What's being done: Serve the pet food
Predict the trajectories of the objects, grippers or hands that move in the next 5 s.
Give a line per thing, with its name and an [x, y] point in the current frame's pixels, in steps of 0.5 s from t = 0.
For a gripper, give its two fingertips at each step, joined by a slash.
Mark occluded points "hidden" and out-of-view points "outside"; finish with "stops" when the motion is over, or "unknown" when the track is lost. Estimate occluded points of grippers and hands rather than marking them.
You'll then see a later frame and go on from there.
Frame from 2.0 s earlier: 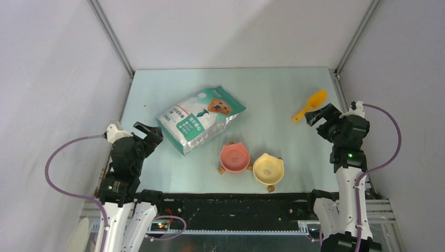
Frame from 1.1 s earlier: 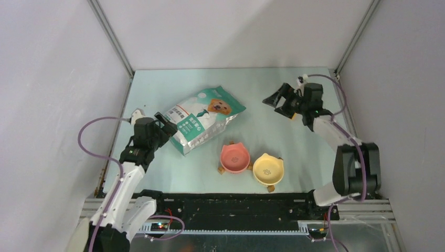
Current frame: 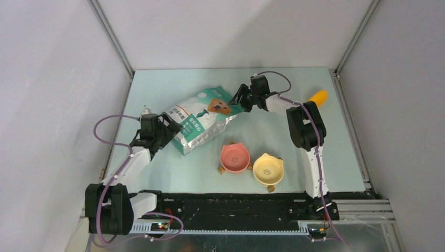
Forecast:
teal and silver pet food bag: [200, 118] [203, 116] [205, 113] [197, 121] [188, 130] stops
orange plastic scoop: [312, 104] [307, 102] [302, 101] stops
robot's left gripper: [170, 138]/[181, 127] [171, 139]/[182, 127] [177, 141]/[188, 131] [173, 146]/[187, 136] [159, 137]/[173, 126] [159, 133]/[174, 122] [158, 130]/[172, 119] [140, 115]/[153, 102] [153, 107]/[167, 93] [159, 110]/[172, 98] [157, 111]/[169, 100]
robot's right gripper: [229, 104]/[236, 108] [231, 105]/[231, 105] [225, 96]/[225, 96] [202, 104]/[202, 104] [185, 123]/[185, 123] [180, 116]/[182, 114] [174, 105]/[184, 99] [174, 103]/[183, 98] [175, 103]/[183, 98] [174, 109]/[182, 104] [174, 109]/[181, 105]

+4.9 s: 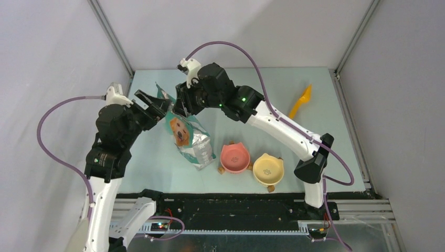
robot's left gripper: [157, 111]/[170, 100] [158, 112]/[168, 103] [165, 107]/[165, 107] [168, 108]/[168, 108] [167, 109]/[167, 109] [168, 108]/[168, 108] [163, 110]/[169, 106] [158, 109]/[165, 104] [154, 111]/[161, 106] [157, 110]/[165, 105] [158, 110]/[164, 105]
robot's right gripper: [174, 110]/[181, 105] [174, 109]/[181, 105] [175, 110]/[182, 106] [176, 108]/[186, 102] [166, 92]/[176, 87] [163, 101]/[168, 98] [162, 103]/[162, 103] [164, 102]/[164, 102] stops

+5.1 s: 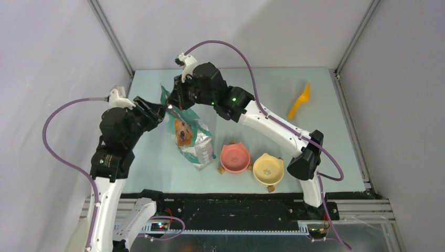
robot's left gripper: [160, 109]/[166, 105] [164, 108]/[166, 106] [170, 106]/[172, 105] [174, 104]/[174, 104] [162, 112]/[162, 112] [158, 114]/[160, 113] [162, 112]/[174, 105] [168, 108]/[168, 108] [165, 114]/[165, 114] stops
robot's right gripper: [167, 101]/[167, 101] [168, 101]/[168, 101] [170, 101]/[170, 101] [172, 100]/[172, 100] [174, 98]/[174, 98] [177, 98]/[177, 98] [176, 101]/[176, 101] [182, 96]/[182, 96] [199, 85]/[204, 81] [172, 108]/[188, 89] [166, 121]/[182, 103]

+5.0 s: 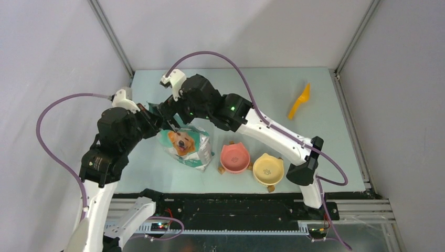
teal and silver pet food bag: [184, 139] [185, 136] [186, 136] [188, 131] [190, 126] stops
orange plastic scoop: [301, 101] [301, 101] [301, 101] [301, 101] [301, 101] [301, 101] [301, 101] [301, 101] [301, 101] [300, 101] [284, 108]
robot's left gripper: [163, 117]/[163, 117] [162, 117]/[162, 117] [163, 118]/[163, 118] [158, 105]/[158, 105] [151, 116]/[168, 109] [137, 128]/[154, 120] [148, 153]/[163, 142] [149, 155]/[163, 144] stops
robot's right gripper: [166, 121]/[182, 103] [189, 99]/[190, 98] [192, 96]/[192, 96] [210, 94]/[210, 94] [196, 111]/[208, 96] [226, 101]/[241, 89] [276, 107]/[295, 112] [290, 107]/[305, 116] [289, 101]/[304, 108] [293, 105]/[302, 110] [295, 112]/[298, 114]

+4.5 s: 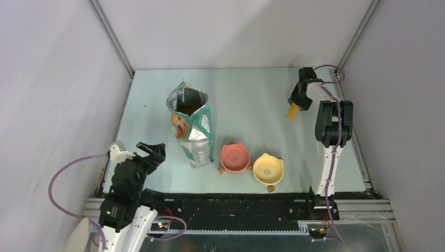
orange plastic scoop: [301, 101] [285, 108] [269, 114] [250, 141] [233, 173] [224, 189] [222, 191] [220, 186] [218, 183] [215, 177] [214, 175]
robot's left gripper: [149, 155]/[163, 144] [148, 157]/[162, 145] [152, 157]/[165, 147] [171, 159]/[185, 154] [180, 162]/[193, 162] [192, 168]/[201, 168] [198, 169]/[204, 168] [200, 172]/[206, 171] [204, 173]/[204, 173] [200, 169]/[200, 169] [199, 168]/[199, 168]
robot's right gripper: [293, 105]/[302, 110] [295, 113]/[297, 114] [268, 115]/[272, 116] [250, 155]/[252, 155] [245, 195]/[245, 193] [235, 204]/[236, 202] [235, 205]/[235, 204] [234, 200]/[234, 199] [228, 196]/[229, 195] [226, 188]/[231, 183] [232, 177]/[241, 164]

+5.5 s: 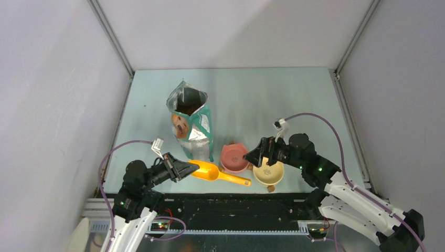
orange plastic scoop: [214, 173] [212, 169] [210, 164] [209, 160] [209, 158] [209, 159] [209, 159] [211, 159] [226, 150] [239, 146] [248, 146]
robot's left gripper: [199, 166]/[199, 166] [197, 164]/[197, 164] [194, 161]/[194, 161] [194, 158]/[194, 158] [195, 155]/[195, 155] [195, 156]/[195, 156] [196, 156]/[196, 156] [195, 158]/[197, 155] [177, 153]/[186, 147] [153, 127]/[168, 113] [167, 102]/[184, 91]
robot's right gripper: [243, 157]/[256, 152] [237, 160]/[246, 157] [235, 157]/[242, 157] [233, 158]/[239, 158] [226, 159]/[230, 158] [225, 159]/[228, 157] [225, 158]/[227, 157] [226, 157]/[227, 157] [239, 151]/[240, 151] [259, 146]/[261, 146] [262, 148]/[265, 148]

